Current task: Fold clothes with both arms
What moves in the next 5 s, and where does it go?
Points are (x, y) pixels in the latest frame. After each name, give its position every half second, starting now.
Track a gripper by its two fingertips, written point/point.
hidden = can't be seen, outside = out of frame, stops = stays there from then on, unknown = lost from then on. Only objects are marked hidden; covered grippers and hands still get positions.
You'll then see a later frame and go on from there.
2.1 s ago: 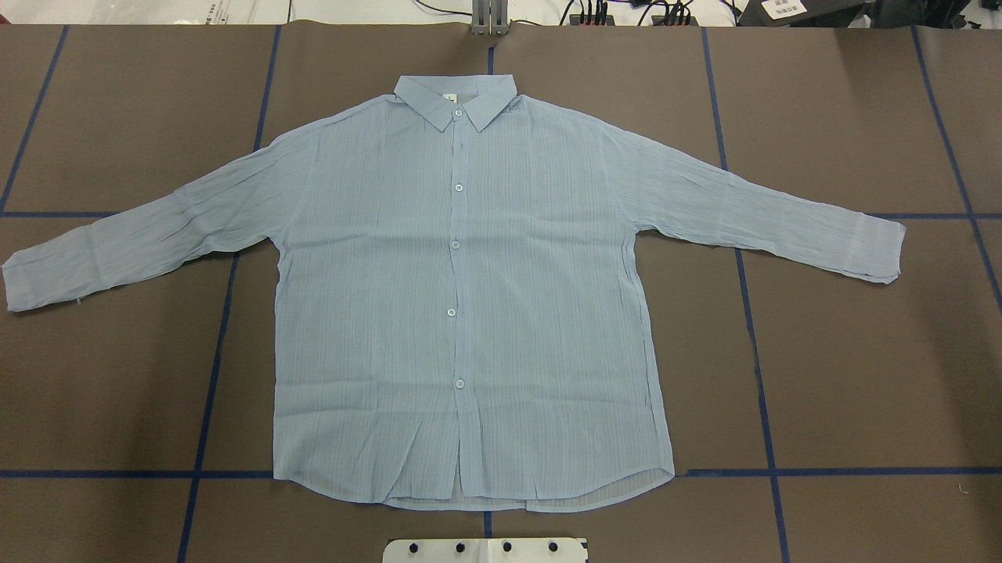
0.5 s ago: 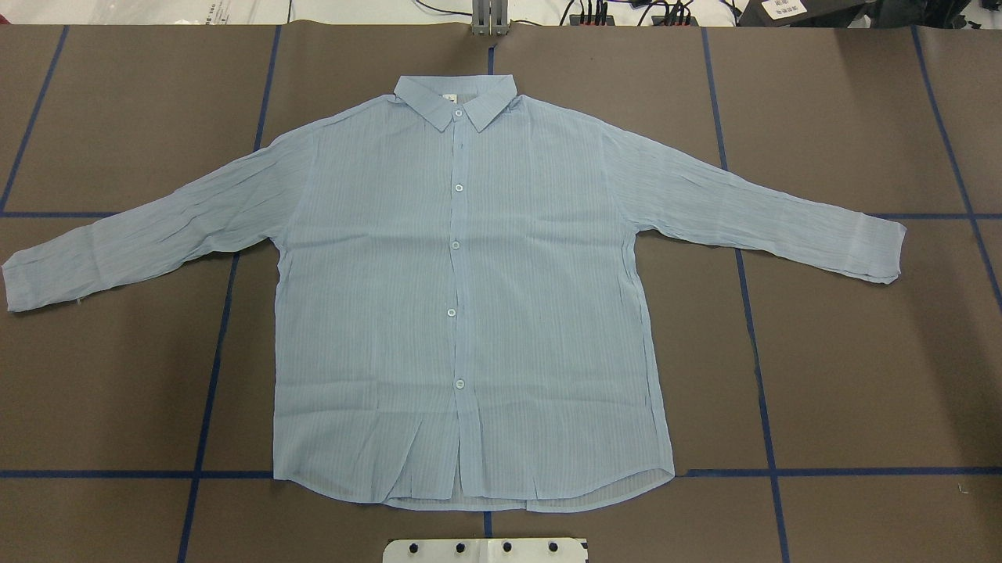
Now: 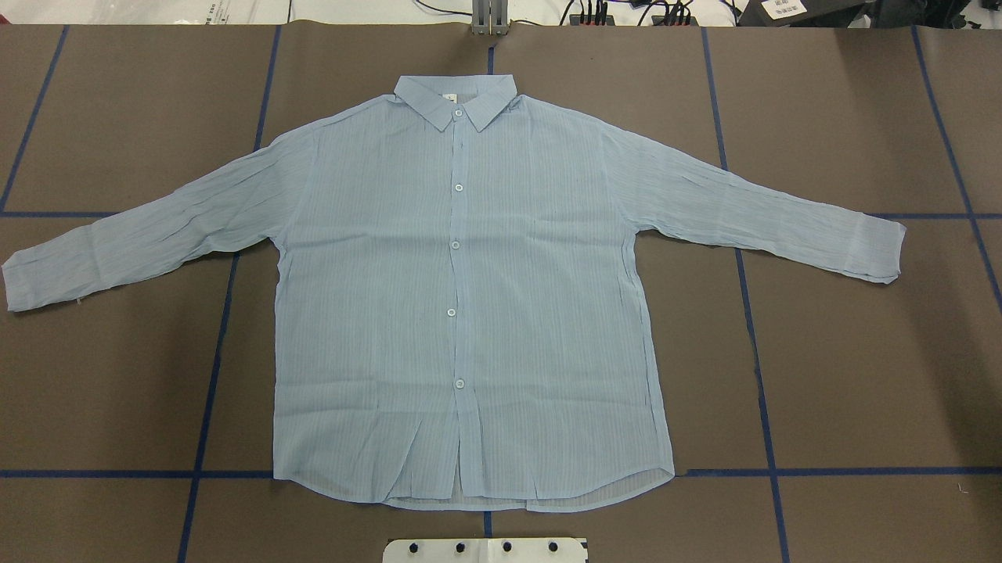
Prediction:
robot's right gripper: outside (978, 209)/outside (903, 241)/(950, 255) (882, 253)/(923, 264) (872, 251)/(910, 260) (872, 254)/(906, 262) (869, 258)/(900, 265) (873, 250)/(874, 250) (815, 174)/(816, 175) (641, 119)/(643, 119) (490, 127)/(492, 127)

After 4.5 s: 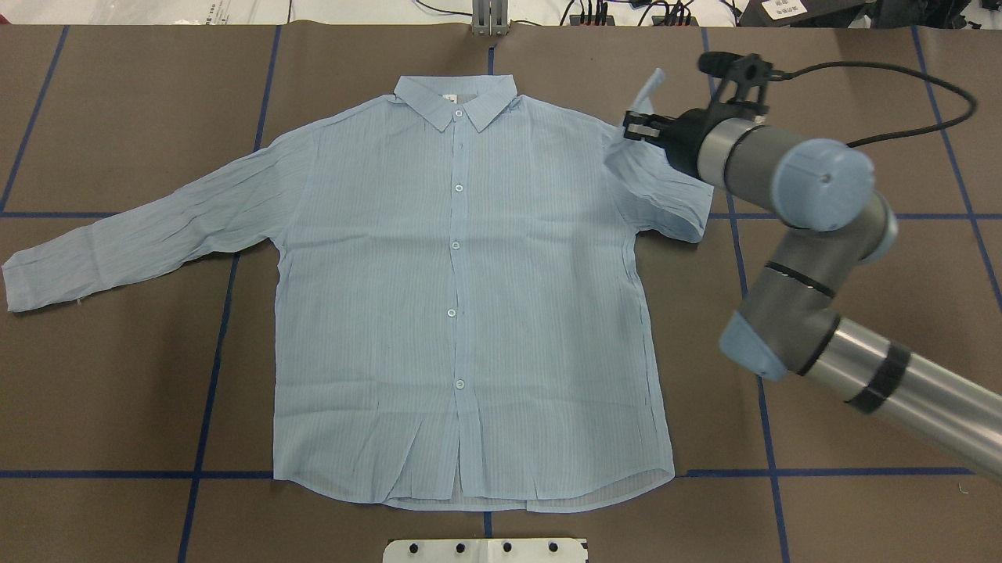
robot's left gripper: outside outside outside outside outside outside outside/(15, 167) (15, 228)/(59, 239) (2, 258)/(44, 263) (3, 272)/(33, 275) (13, 284)/(43, 288)
robot's right gripper: (631, 118)/(632, 119) (483, 129)/(484, 129) (403, 181)/(404, 181) (366, 201)/(371, 201) (349, 191)/(393, 194) (443, 105)/(506, 116) (629, 77)/(697, 79) (803, 81)/(871, 75) (851, 89)/(918, 85) (855, 93)/(921, 89) (858, 98)/(924, 94)

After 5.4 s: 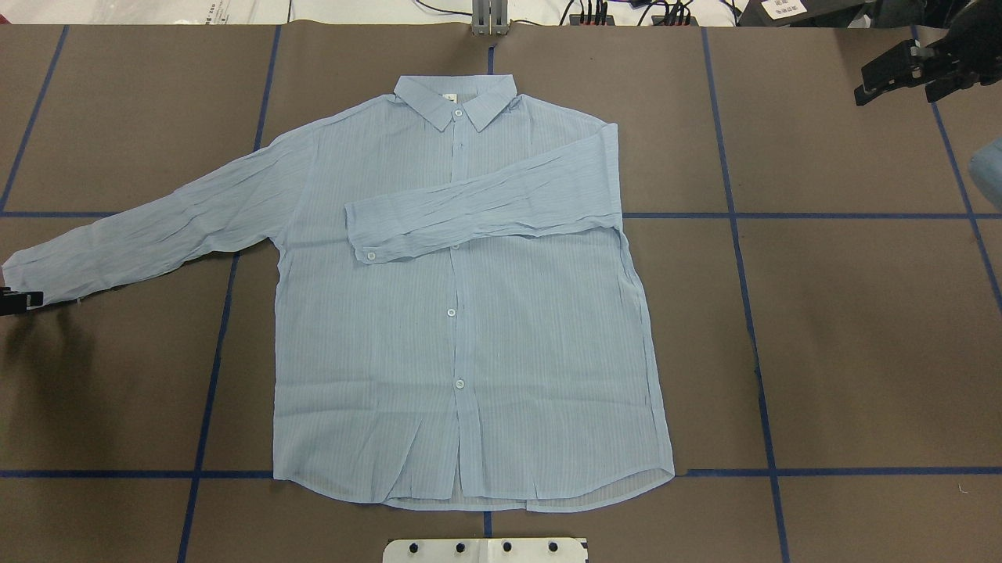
light blue button-up shirt: (437, 296) (437, 296) (437, 296) (437, 296) (437, 296) (437, 296) (439, 296) (444, 296) (452, 296) (459, 299) (461, 301)
robot's left gripper: (14, 295)/(44, 299) (9, 302)/(39, 307) (8, 305)/(37, 310) (12, 306)/(33, 310) (13, 308)/(27, 311) (22, 308)/(22, 308) (49, 291)/(49, 291) (140, 231)/(141, 231) (277, 138)/(277, 138) (423, 112)/(424, 112) (510, 181)/(511, 181)

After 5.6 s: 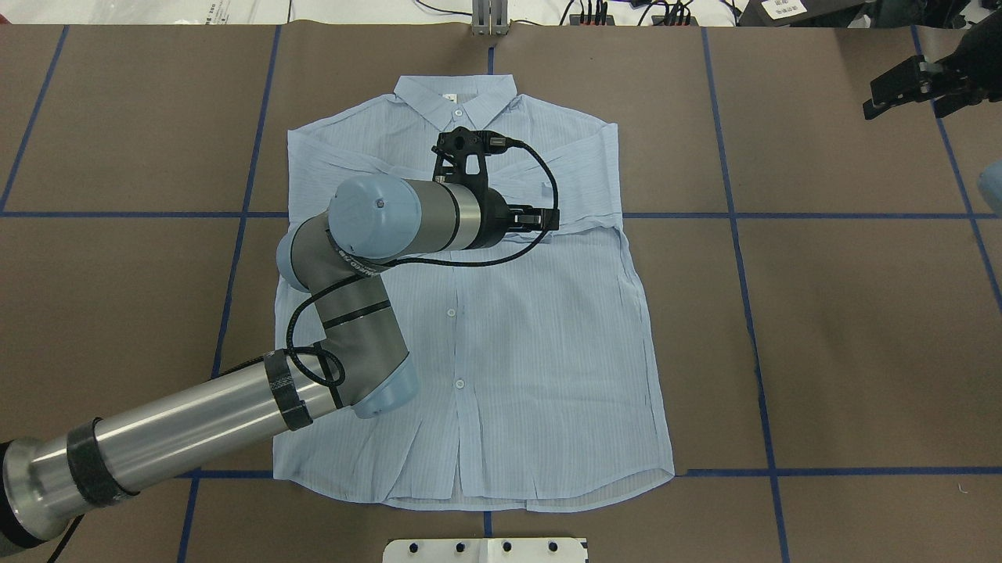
robot's left gripper: (520, 217)/(556, 219) (466, 226)/(515, 241) (347, 258)/(399, 274) (278, 339)/(334, 346) (269, 414)/(327, 418) (275, 443)/(320, 447) (286, 456)/(309, 458) (282, 458)/(305, 460) (278, 461)/(301, 463) (279, 464)/(299, 466) (290, 465)/(290, 465)
robot's right gripper: (867, 112)/(933, 110) (824, 129)/(886, 130) (760, 219)/(823, 225) (712, 311)/(776, 322) (704, 338)/(769, 348) (702, 342)/(767, 351) (701, 343)/(766, 352) stops

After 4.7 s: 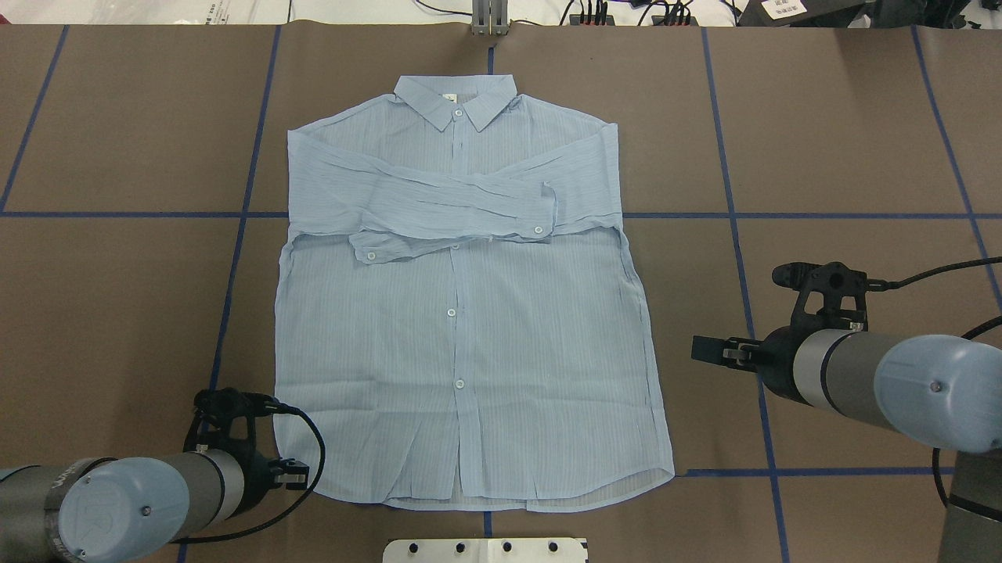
robot's left gripper: (281, 465)/(297, 466) (291, 465)/(291, 465) (297, 464)/(297, 464) (302, 460)/(302, 460) (302, 457)/(302, 457) (301, 457)/(301, 457) (300, 455)/(301, 455) (301, 454)/(301, 454) (301, 454)/(301, 454) (300, 455)/(300, 455) (269, 482)/(269, 482)
robot's right gripper: (699, 346)/(764, 355) (696, 353)/(761, 362) (679, 392)/(740, 404) (665, 431)/(704, 439) (653, 448)/(690, 454) (653, 459)/(688, 463) (655, 466)/(679, 469) (661, 468)/(676, 469) (666, 468)/(674, 469) (671, 450)/(671, 450) (718, 467)/(718, 467)

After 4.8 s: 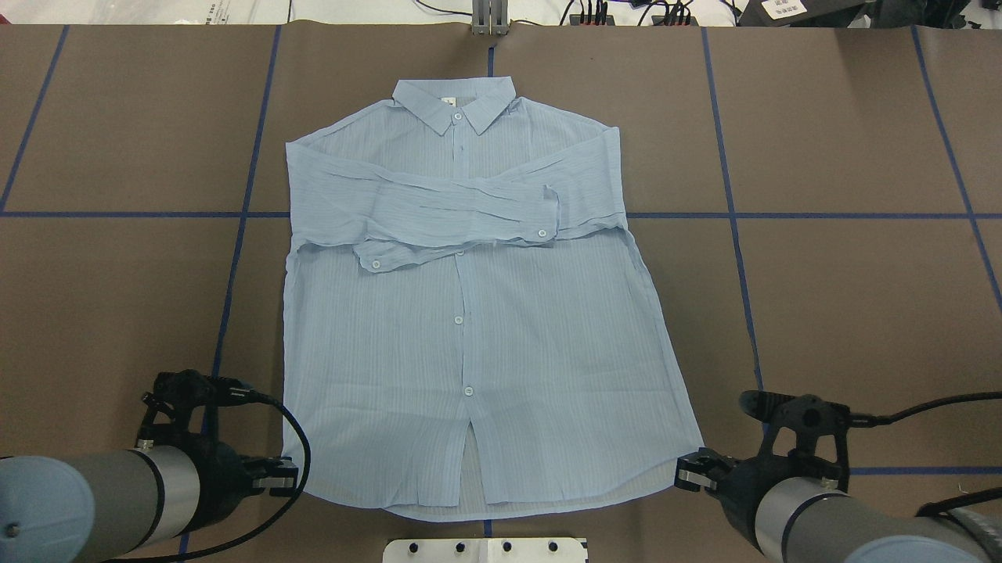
light blue button-up shirt: (474, 313) (471, 299) (468, 285) (466, 271) (465, 258) (463, 255) stops
robot's left gripper: (287, 466)/(288, 466) (242, 490)/(242, 490) (275, 350)/(276, 350) (287, 219)/(287, 219) (303, 183)/(303, 183) (304, 175)/(304, 175) (295, 174)/(295, 174) (284, 162)/(285, 162) (264, 156)/(304, 169) (233, 211)/(287, 226) (255, 295)/(307, 306)
robot's right gripper: (701, 456)/(701, 456) (718, 463)/(718, 463) (715, 367)/(715, 367) (667, 227)/(667, 227) (627, 164)/(627, 164) (632, 161)/(632, 161) (631, 164)/(631, 164) (630, 163)/(630, 163) (623, 152)/(660, 160) (629, 152)/(688, 162) (630, 152)/(689, 163)

